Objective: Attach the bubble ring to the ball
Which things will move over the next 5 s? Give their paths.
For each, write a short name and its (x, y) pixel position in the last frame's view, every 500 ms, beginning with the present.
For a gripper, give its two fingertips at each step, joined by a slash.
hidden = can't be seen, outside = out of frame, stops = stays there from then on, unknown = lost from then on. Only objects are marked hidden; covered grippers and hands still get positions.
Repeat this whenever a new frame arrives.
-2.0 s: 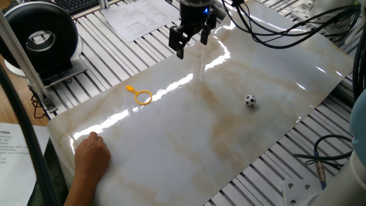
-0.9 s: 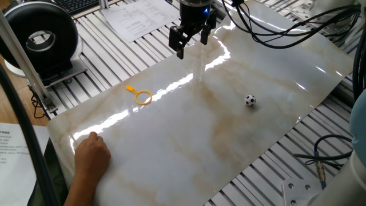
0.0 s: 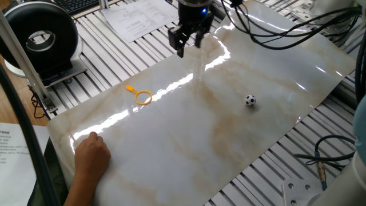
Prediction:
gripper: (185, 52)/(185, 52) (179, 50)/(179, 50) (171, 54)/(171, 54) (165, 59)/(165, 59) (166, 63)/(167, 62) (168, 65)/(171, 64) (154, 75)/(162, 72) (150, 82)/(156, 79) (149, 85)/(157, 81) (136, 89)/(145, 84) (127, 90)/(137, 85)

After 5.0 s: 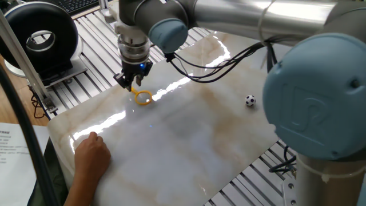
yellow bubble ring: (140, 96) (140, 96) (139, 97) (144, 94) (153, 83) (174, 70) (198, 68) (200, 67) (223, 66) (236, 70) (241, 76)
gripper: (127, 90)/(137, 85) (124, 91)/(133, 86) (127, 90)/(131, 88) (133, 86)/(134, 86) (142, 77)/(142, 77) (166, 64)/(167, 64) (185, 62)/(185, 62) (186, 61)/(187, 61) (209, 60)/(209, 60) (222, 64)/(222, 64) (228, 68)/(228, 68)

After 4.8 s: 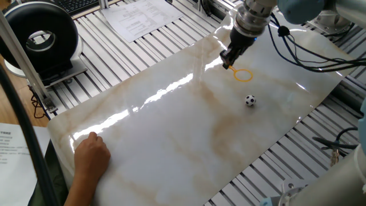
yellow bubble ring: (240, 73) (243, 79) (247, 85) (249, 90) (246, 94) (246, 96) (247, 97) stops
gripper: (224, 66)/(225, 66) (231, 70)/(231, 70) (238, 76)/(238, 76) (234, 81)/(234, 81) (232, 85)/(233, 84) (231, 87)/(231, 87) (230, 89)/(234, 87) (230, 91)/(236, 86) (234, 88)/(239, 85) (240, 78)/(240, 77) (234, 73)/(234, 73)

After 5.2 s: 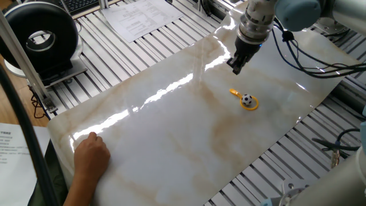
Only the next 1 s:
gripper: (233, 73)/(233, 72) (219, 73)/(223, 69) (187, 74)/(191, 71)

